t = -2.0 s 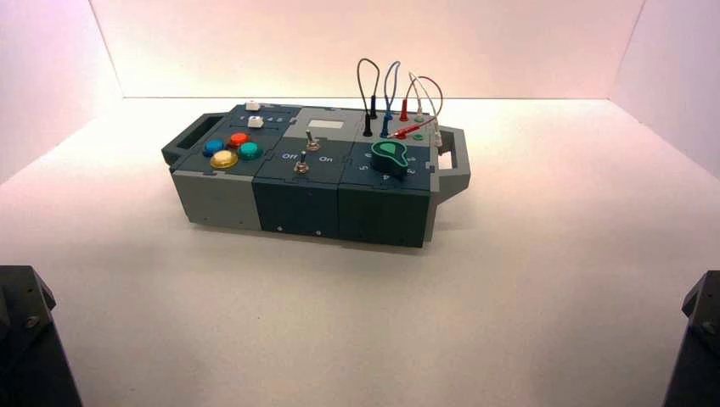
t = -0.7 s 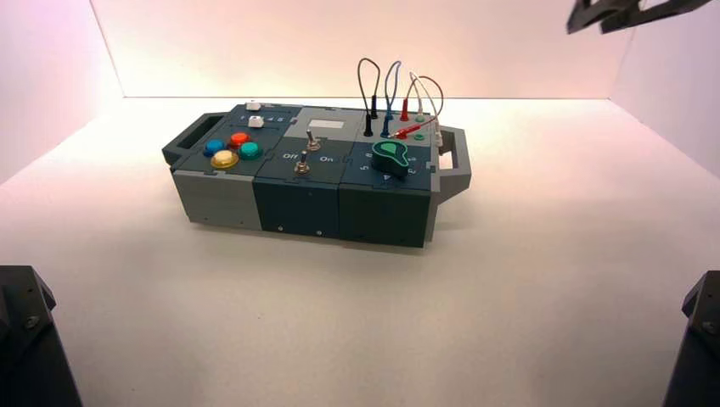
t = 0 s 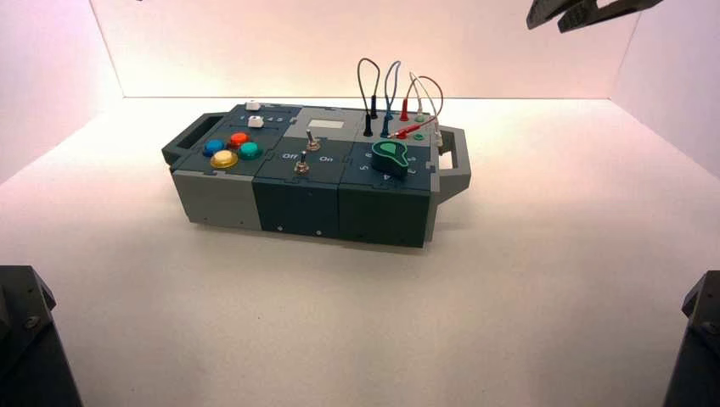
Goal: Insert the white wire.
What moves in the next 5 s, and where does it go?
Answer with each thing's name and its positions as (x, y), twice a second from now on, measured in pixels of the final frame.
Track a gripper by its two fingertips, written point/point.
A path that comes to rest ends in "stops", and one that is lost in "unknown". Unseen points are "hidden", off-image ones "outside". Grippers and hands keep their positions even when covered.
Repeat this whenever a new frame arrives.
white wire: (425, 108) (425, 108) (425, 108) (425, 108) (425, 108) (425, 108) (425, 108) (425, 108) (424, 97) (422, 90) (420, 92)
robot's left gripper: outside outside (190, 23)/(190, 23) (194, 12)/(194, 12) (210, 14)/(210, 14) (230, 12)/(230, 12) (233, 14)/(233, 14) (233, 14)/(233, 14) (234, 8)/(234, 8) stops
robot's right gripper: (533, 5)/(613, 20) (503, 22)/(578, 30) (456, 54)/(525, 53) (442, 82)/(508, 77) (430, 104)/(493, 96) (425, 116)/(482, 107) (425, 123)/(471, 115) (443, 124)/(450, 122) (443, 102)/(450, 100) (437, 94)/(444, 93) (431, 94)/(438, 93)

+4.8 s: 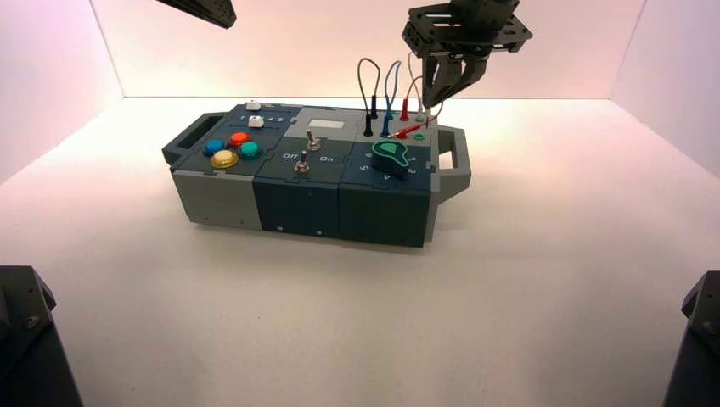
robot's left gripper: (235, 6)/(235, 6) (235, 5)/(235, 5) (236, 4)/(236, 4) (236, 6)/(236, 6) (236, 7)/(236, 6) (237, 5)/(237, 5) outside outside outside outside outside
robot's right gripper: (432, 92)/(439, 92) (428, 98)/(435, 97) (425, 101)/(432, 101) (424, 103)/(431, 103) (423, 111)/(430, 110) (422, 118)/(429, 117) (419, 119)/(442, 116) (425, 84)/(448, 81) (467, 47)/(467, 47) (519, 21)/(519, 21) outside

